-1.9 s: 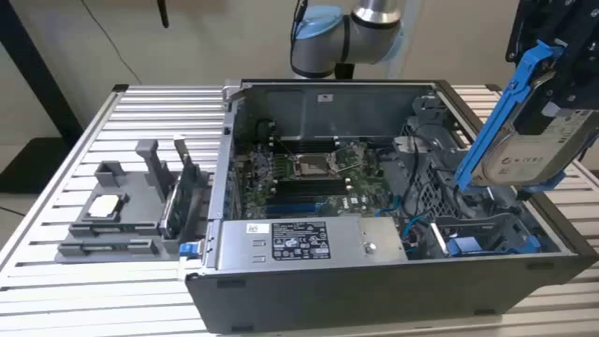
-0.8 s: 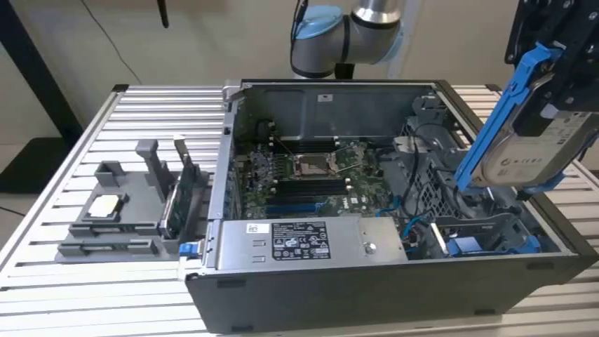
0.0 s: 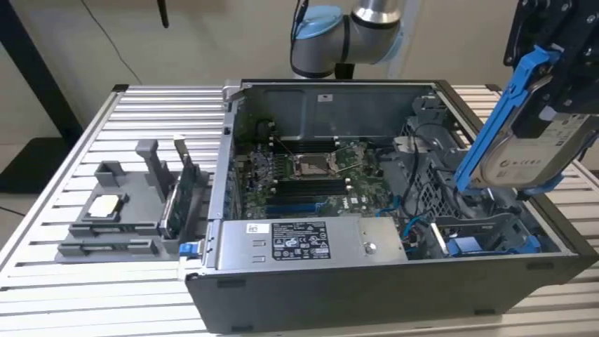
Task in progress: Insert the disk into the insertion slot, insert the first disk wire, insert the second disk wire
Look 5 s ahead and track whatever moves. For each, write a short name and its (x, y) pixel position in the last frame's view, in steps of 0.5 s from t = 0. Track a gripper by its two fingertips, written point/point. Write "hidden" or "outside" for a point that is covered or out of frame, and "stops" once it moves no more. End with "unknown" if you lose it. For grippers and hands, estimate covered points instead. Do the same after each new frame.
hard disk in blue caddy: (542, 131) (541, 132) (540, 134) (539, 135) (538, 137) (537, 138) (536, 140) (536, 141) (534, 143) stops
gripper: (509, 120)/(524, 134) (509, 121)/(523, 135) (508, 122)/(522, 136) (507, 124)/(521, 138) (506, 125)/(519, 140) (505, 127)/(518, 141) (504, 129)/(517, 143) (503, 130)/(516, 145) (502, 132)/(515, 146) stops

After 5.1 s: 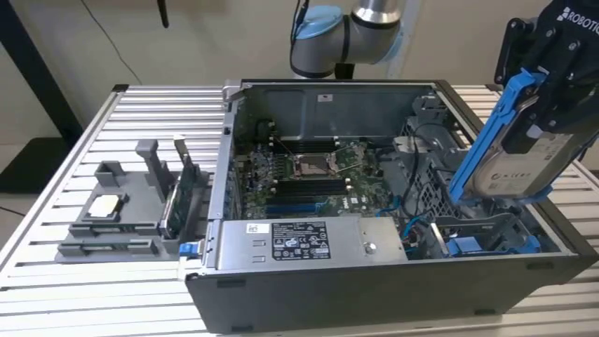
hard disk in blue caddy: (533, 147) (532, 148) (531, 149) (530, 150) (529, 152) (529, 156) (531, 159) (535, 162) (539, 166) (541, 170) (543, 174)
gripper: (500, 135)/(513, 149) (499, 136)/(512, 150) (499, 137)/(512, 151) (498, 138)/(511, 152) (497, 140)/(510, 155) (497, 143)/(510, 158) (499, 146)/(511, 161) (502, 148)/(515, 163) (506, 153)/(520, 169) (509, 158)/(523, 174) (509, 160)/(523, 176)

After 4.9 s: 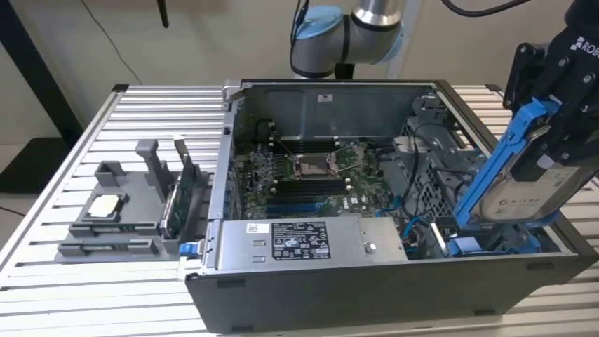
hard disk in blue caddy: (543, 173) (542, 175) (542, 177) (541, 178) (539, 179) (538, 181) (537, 182) (536, 183) (535, 184) stops
gripper: (509, 160)/(523, 176) (508, 162)/(522, 178) (507, 163)/(521, 179) (507, 163)/(521, 180) (506, 164)/(520, 181) (504, 167)/(518, 184) (504, 168)/(517, 184) (503, 169)/(516, 186) stops

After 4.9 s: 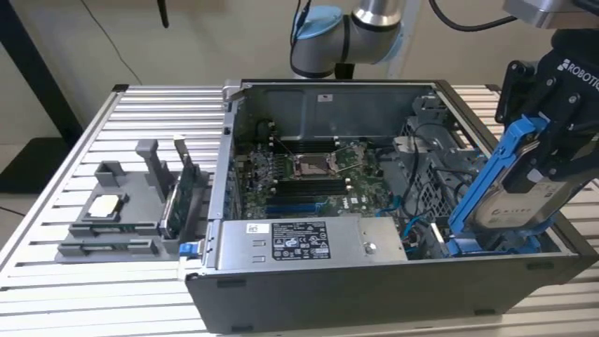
hard disk in blue caddy: (533, 186) (530, 188) (526, 187) (520, 186) (517, 188) (513, 190) (512, 192) (509, 195) (505, 199) (501, 203) (495, 211)
gripper: (501, 172)/(514, 188) (500, 174)/(513, 190) (494, 172)/(507, 188) (490, 172)/(502, 188) (487, 175)/(499, 190) (484, 177)/(496, 192) (483, 179)/(494, 194) (481, 181)/(492, 197) (477, 186)/(487, 201) (473, 190)/(484, 205) (470, 194)/(480, 209)

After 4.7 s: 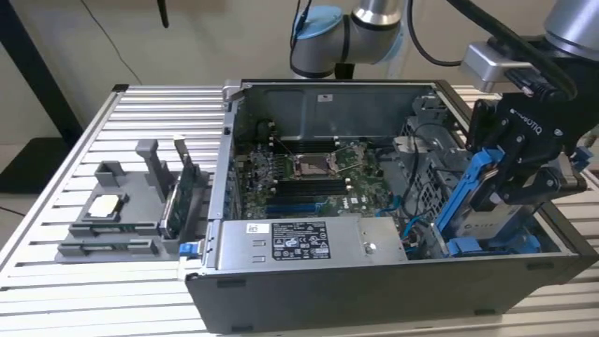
hard disk in blue caddy: (500, 205) (492, 216) (485, 226) (477, 234) (469, 242) stops
gripper: (472, 192)/(482, 207) (470, 194)/(480, 209) (470, 194)/(480, 209) (469, 186)/(485, 211) (475, 177)/(492, 202) (477, 175)/(494, 199) (477, 168)/(493, 191) (473, 163)/(489, 185) (474, 166)/(489, 188) (477, 172)/(489, 189) (479, 177)/(488, 190)

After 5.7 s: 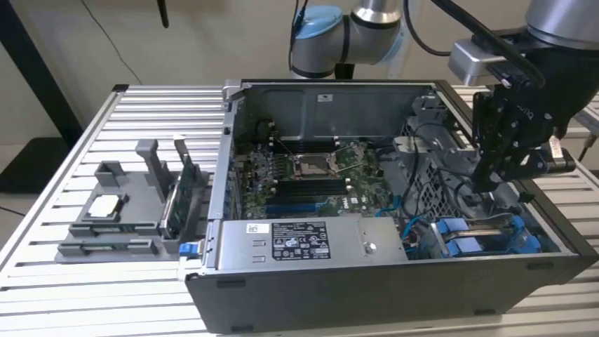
gripper: (480, 181)/(485, 188) (482, 184)/(486, 189) (485, 187)/(489, 193) (489, 193)/(493, 198) (494, 199)/(498, 205) (498, 204)/(502, 210) (497, 206)/(501, 212) (495, 207)/(499, 213) (497, 208)/(501, 214) stops

